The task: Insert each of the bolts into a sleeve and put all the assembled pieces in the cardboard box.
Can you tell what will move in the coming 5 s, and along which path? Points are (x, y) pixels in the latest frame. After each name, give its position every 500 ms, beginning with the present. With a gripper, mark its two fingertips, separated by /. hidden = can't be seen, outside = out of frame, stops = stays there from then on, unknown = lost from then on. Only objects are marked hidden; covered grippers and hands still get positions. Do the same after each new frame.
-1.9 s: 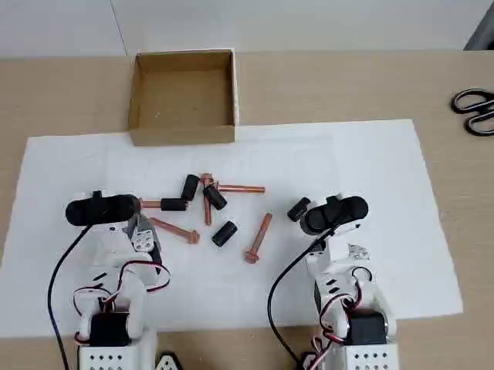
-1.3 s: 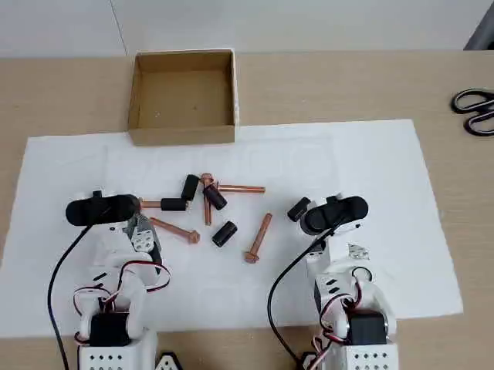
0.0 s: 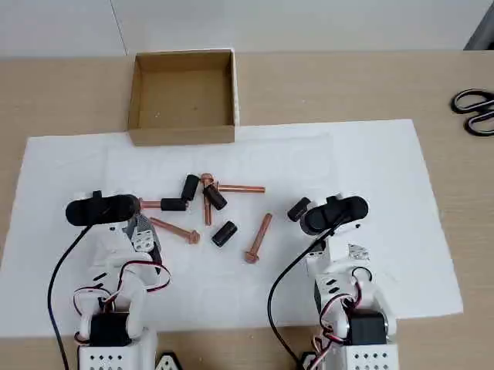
right gripper: (316, 214)/(323, 212) (316, 214)/(323, 212) (310, 214)/(319, 211) (308, 214)/(317, 210) (310, 207)/(325, 201) (305, 199)/(325, 200) (299, 194)/(322, 204) (294, 198)/(315, 212) (292, 201)/(309, 217) (288, 200)/(301, 211) (274, 194)/(288, 199)

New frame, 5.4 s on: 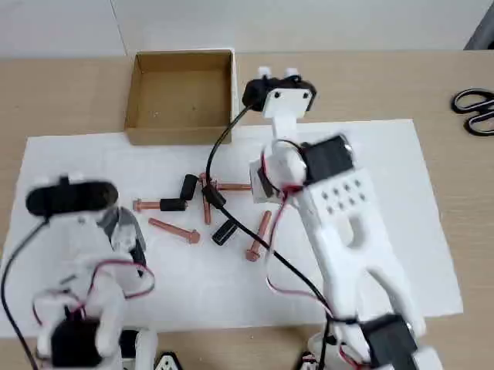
black sleeve: hidden (294, 180) hidden hidden (329, 192) stops
left gripper: (113, 205)/(120, 205) (140, 190)/(147, 191) (156, 193)/(161, 198) (163, 206)/(164, 213) (166, 220)/(165, 227) (161, 228)/(160, 235) (159, 225)/(158, 236) (166, 217)/(165, 237) (174, 216)/(172, 236) (174, 214)/(171, 244) (174, 211)/(171, 245)
right gripper: (262, 190)/(277, 189) (286, 183)/(303, 179) (300, 196)/(316, 190) (312, 195)/(328, 190) (321, 195)/(338, 190) stops

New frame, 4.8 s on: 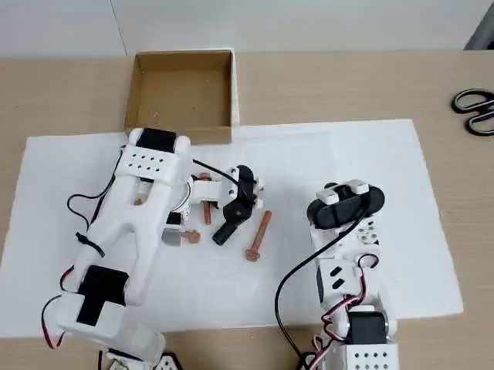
black sleeve: (332, 192) (332, 192) (332, 192) (338, 192) (338, 192) (338, 192) hidden hidden (283, 189) (273, 193) (262, 197)
copper bolt: (175, 230) (175, 230) (175, 230) (175, 230) (177, 229) (180, 225) (167, 224) (163, 209) (161, 196) (166, 195) (171, 193)
left gripper: (174, 211)/(171, 243) (176, 211)/(172, 246) (181, 211)/(178, 241) (181, 221)/(178, 246) (182, 225)/(181, 233) (186, 221)/(185, 230) (171, 220)/(170, 228) (163, 204)/(171, 207) (157, 191)/(172, 189) (158, 189)/(174, 185) (159, 186)/(176, 181)
right gripper: (324, 195)/(340, 190) (324, 195)/(340, 190) (324, 195)/(340, 190) (330, 194)/(347, 190) (330, 194)/(347, 190) (324, 197)/(340, 193) (296, 207)/(311, 200) (285, 196)/(301, 188) (273, 188)/(291, 179) (262, 193)/(280, 183) (251, 197)/(268, 186)

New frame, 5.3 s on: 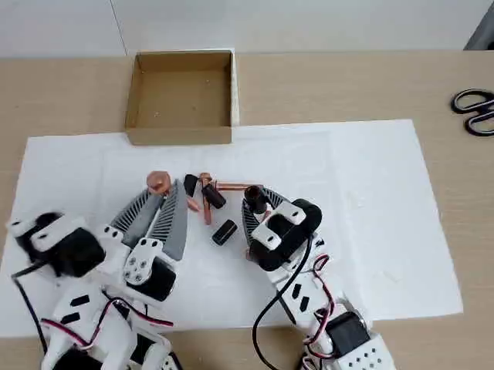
black sleeve: (255, 199) (243, 201) (242, 199) (239, 202) (236, 206) (237, 208) (239, 209) (240, 211) (239, 202) (240, 196) (243, 197)
copper bolt: (174, 192) (185, 180) (197, 179) (208, 182) (215, 186) (219, 191) (223, 196) (228, 200) (227, 196) (226, 191) (242, 197)
left gripper: (160, 185)/(178, 179) (168, 172)/(186, 165) (179, 171)/(197, 165) (191, 174)/(210, 169) (198, 177)/(217, 172) (202, 181)/(221, 177) (207, 185)/(225, 183) (212, 189)/(231, 189) (209, 187)/(228, 186) (211, 193)/(231, 193) (225, 189)/(262, 209)
right gripper: (245, 200)/(262, 188) (232, 202)/(249, 190) (231, 199)/(248, 188) (227, 203)/(244, 190) (225, 207)/(241, 193) (226, 208)/(242, 195) (228, 210)/(243, 196) (230, 211)/(243, 197) (229, 204)/(242, 188) (230, 200)/(242, 182) (228, 200)/(243, 179)

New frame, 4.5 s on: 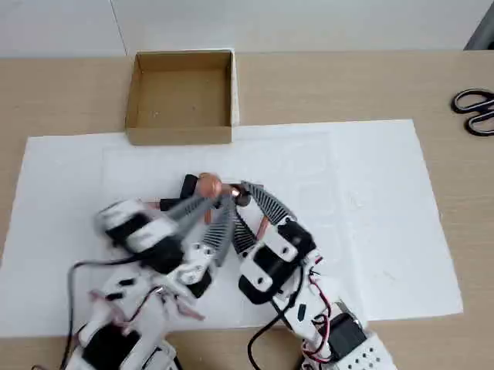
black sleeve: (240, 196) (243, 197) (242, 199) (241, 203) (261, 201) (302, 185) (316, 157) (260, 108) (224, 82) (209, 76) (208, 85)
copper bolt: (226, 191) (242, 197) (242, 198) (240, 202) (260, 200) (302, 183) (316, 153) (260, 105) (224, 80) (209, 75) (208, 85)
left gripper: (211, 193)/(231, 193) (225, 189)/(262, 209) (197, 162)/(240, 178) (174, 152)/(186, 156) (110, 146)/(116, 146) (102, 156)/(107, 157) (97, 160)/(102, 160) (100, 163)/(104, 163) (103, 168)/(107, 168) stops
right gripper: (230, 200)/(242, 182) (228, 200)/(243, 179) (228, 202)/(242, 181) (225, 205)/(240, 186) (249, 200)/(266, 186) (290, 177)/(313, 170) (303, 149)/(328, 148) (247, 110)/(270, 106) (214, 87)/(233, 84) (201, 82)/(218, 80) (201, 90)/(217, 88)

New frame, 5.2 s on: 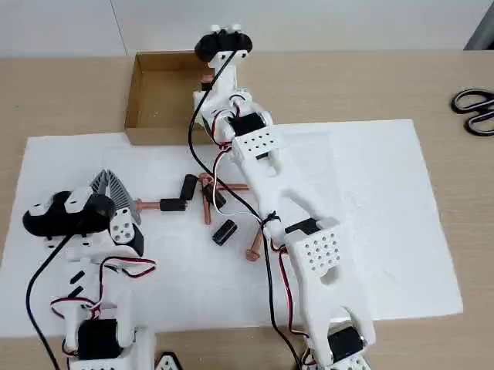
black sleeve: (208, 89) hidden hidden (201, 113) stops
copper bolt: (208, 89) hidden hidden (201, 112) stops
left gripper: (104, 170)/(109, 170) (104, 170)/(109, 170) (104, 170)/(109, 170) (103, 169)/(108, 169) (103, 173)/(107, 173) (107, 187)/(112, 187) (109, 196)/(115, 197) stops
right gripper: (200, 94)/(216, 92) (199, 95)/(221, 92) (200, 94)/(226, 91) (208, 97)/(232, 92) (213, 118)/(236, 113) (209, 155)/(230, 152) (214, 182)/(236, 190) (217, 189)/(238, 200) (211, 194)/(231, 207) (208, 194)/(225, 204) (208, 194)/(224, 203)

